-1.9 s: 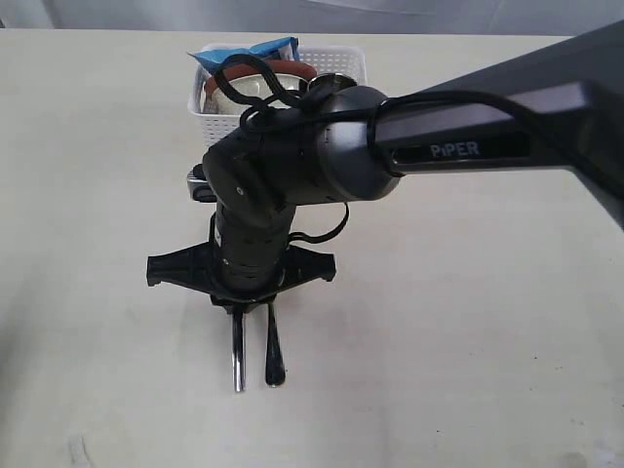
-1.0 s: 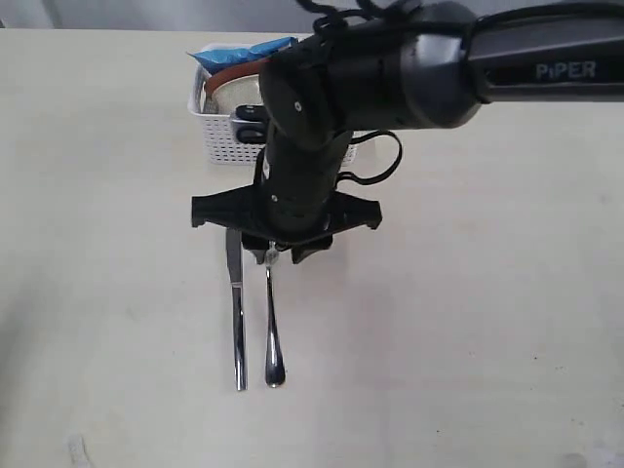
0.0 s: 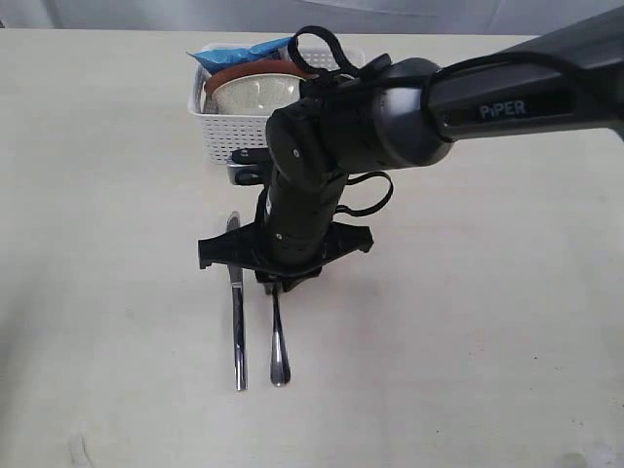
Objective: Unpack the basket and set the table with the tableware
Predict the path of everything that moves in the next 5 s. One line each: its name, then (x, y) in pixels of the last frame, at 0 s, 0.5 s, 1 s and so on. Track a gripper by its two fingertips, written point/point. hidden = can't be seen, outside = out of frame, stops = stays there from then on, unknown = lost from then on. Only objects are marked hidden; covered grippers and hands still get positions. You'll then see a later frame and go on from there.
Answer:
steel table knife: (237, 300) (237, 300) (237, 300) (236, 300) (235, 299) (231, 300) (219, 300) (210, 300) stops
steel fork: (275, 293) (272, 292) (260, 297) (248, 304) (255, 296) (253, 296) (234, 303) (229, 304) (239, 303) stops
robot's right gripper: (264, 286)/(285, 284) (267, 284)/(272, 284) (255, 289)/(259, 289) (240, 296)/(245, 297) (238, 279)/(242, 278) (246, 292)/(250, 291) (229, 297)/(234, 298) (222, 297)/(226, 297) (235, 296)/(240, 296) (221, 293)/(251, 295) (240, 249)/(278, 253)

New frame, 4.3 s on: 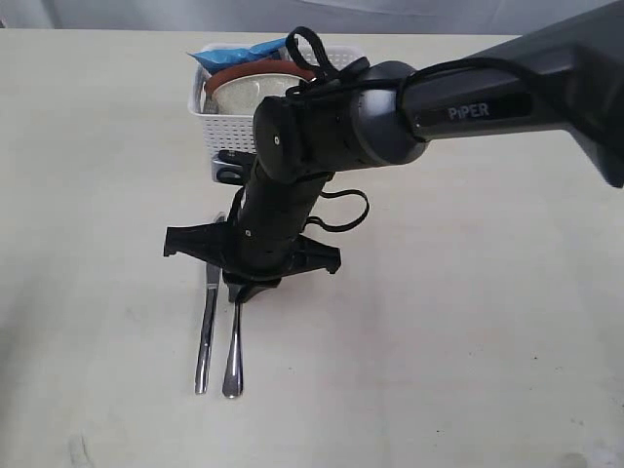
steel cup: (332, 109) (332, 109) (332, 109) (332, 109) (334, 109) (335, 109) (338, 104) (364, 43) (446, 3) (407, 71) (333, 84)
white plastic basket: (279, 107) (279, 107) (279, 107) (279, 107) (279, 107) (279, 107) (279, 107) (281, 107) (282, 107) (282, 107) (215, 107)
blue snack packet: (248, 64) (248, 64) (248, 64) (248, 64) (248, 64) (248, 64) (248, 64) (250, 64) (251, 64) (251, 64) (190, 65)
brown round plate: (260, 86) (260, 86) (260, 86) (260, 86) (260, 86) (260, 86) (260, 86) (264, 86) (264, 86) (264, 86) (205, 85)
pale ceramic bowl: (259, 103) (259, 103) (259, 103) (259, 103) (259, 103) (259, 103) (259, 103) (263, 103) (263, 103) (263, 103) (203, 102)
brown wooden chopsticks: hidden hidden hidden (317, 123) (317, 123) (317, 123) (317, 123) (319, 123) (320, 123) (320, 123) (253, 122)
robot's right gripper: (235, 296)/(240, 296) (221, 286)/(259, 288) (286, 95)/(323, 100) (313, 85)/(343, 77) (304, 106)/(332, 96) (306, 114)/(322, 108) (312, 103)/(316, 101) (332, 48)/(336, 46) outside (380, 68)/(384, 67) (304, 82)/(308, 81)

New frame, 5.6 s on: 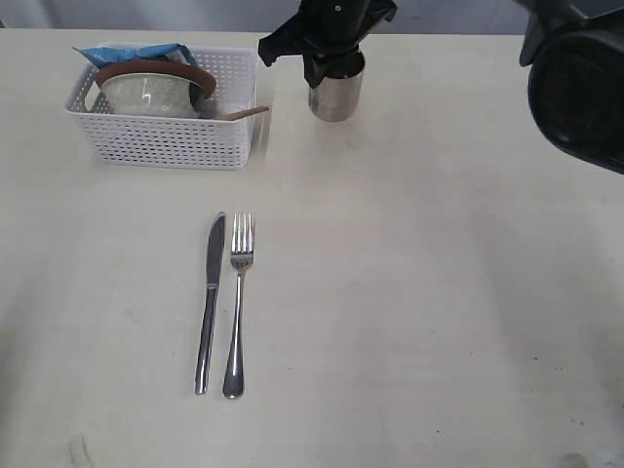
steel cup: (336, 85) (331, 126) (320, 134) (308, 142) stops
white plastic basket: (165, 108) (165, 108) (165, 108) (165, 108) (165, 108) (165, 108) (165, 108) (165, 113) (168, 133) stops
blue snack packet: (136, 66) (136, 66) (136, 66) (136, 66) (136, 66) (136, 66) (133, 67) (141, 70) (167, 89) stops
brown round plate: (155, 85) (155, 85) (155, 85) (155, 85) (155, 85) (155, 85) (155, 85) (158, 89) (171, 107) stops
pale ceramic bowl: (152, 103) (152, 103) (152, 103) (152, 103) (152, 103) (152, 103) (152, 103) (153, 108) (159, 127) stops
brown wooden chopsticks: (195, 125) (195, 125) (195, 125) (195, 125) (195, 125) (195, 125) (195, 125) (190, 132) (170, 159) stops
robot's right gripper: (305, 84)/(309, 82) (303, 120)/(307, 119) (282, 138)/(286, 137) (270, 142)/(300, 132) (190, 17)/(225, 7) (169, 75)/(193, 52) (161, 77)/(184, 52) (177, 126)/(188, 107) (103, 139)/(115, 118) (35, 151)/(53, 132) (133, 149)/(159, 128)

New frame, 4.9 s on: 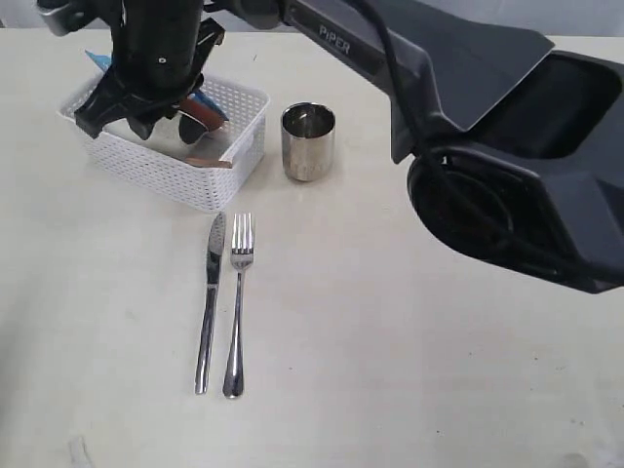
white plastic basket: (168, 133) (163, 134) (137, 145) (98, 164) (90, 168) (90, 168) (104, 154) stops
blue snack packet: (167, 89) (165, 93) (151, 112) (109, 122) (100, 124) (100, 124) (112, 120) (116, 96) (129, 65) (222, 27) (415, 21)
brown round plate: (171, 107) (167, 110) (145, 124) (101, 135) (92, 137) (92, 137) (108, 134) (115, 132) stops
pale ceramic bowl: (159, 127) (153, 129) (124, 142) (83, 157) (75, 160) (75, 160) (90, 150) (94, 146) stops
brown wooden chopsticks: (170, 159) (157, 160) (98, 166) (55, 184) (47, 188) (47, 188) (55, 174) stops
robot's right gripper: (131, 136)/(158, 116) (129, 166)/(134, 161) (43, 140)/(47, 140) outside/(49, 132) (35, 83)/(86, 70) (47, 113)/(92, 95) (78, 123)/(85, 119) (83, 79)/(83, 79) (123, 22)/(123, 22) outside outside

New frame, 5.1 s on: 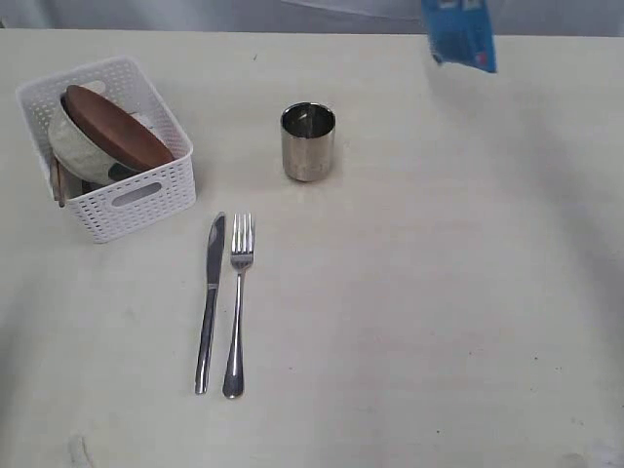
blue snack packet: (458, 21) (534, 97) (545, 140) (553, 174) hidden hidden hidden hidden hidden (553, 174) (553, 174)
brown round plate: (119, 130) (119, 130) (119, 130) (119, 130) (119, 130) (119, 129) (119, 126) (116, 106) (136, 51) (251, 8) (410, 26)
pale ceramic bowl: (95, 145) (95, 145) (95, 145) (95, 145) (95, 145) (95, 145) (95, 145) (101, 141) (111, 137) stops
robot's right gripper: outside (534, 70)/(552, 67) (474, 22)/(516, 14) (303, 6)/outside (78, 135)/(119, 117) (92, 143)/(112, 131) (86, 148)/(101, 139) (92, 129)/(97, 125) (92, 58)/(97, 52) outside (407, 30)/(413, 25)

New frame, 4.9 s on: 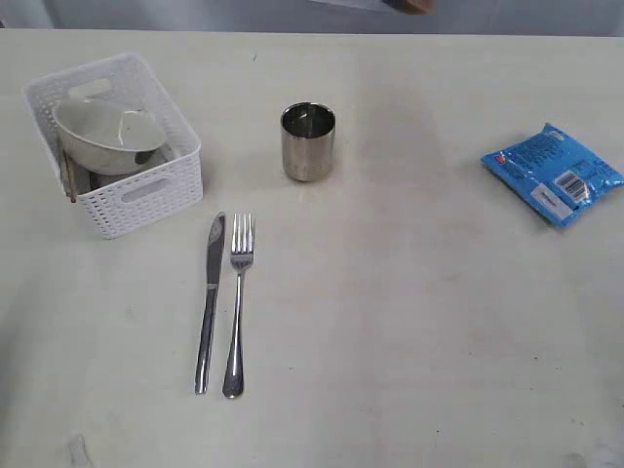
blue snack packet: (553, 174) (553, 174) (553, 174) (553, 174) (553, 174) (553, 174) (551, 172) (548, 167) (502, 99) (402, 135) (419, 153)
brown round plate: (400, 0) (451, 132) (421, 147) (420, 152) (419, 157) stops
robot's right gripper: outside (424, 147)/(429, 142) (399, 164)/(402, 159) (398, 182)/(420, 152) (492, 122)/(535, 115) (611, 166)/outside (560, 178)/(598, 210) (575, 191)/(576, 192) (563, 100)/(563, 100) (435, 147)/(436, 148) (428, 146)/(462, 162)

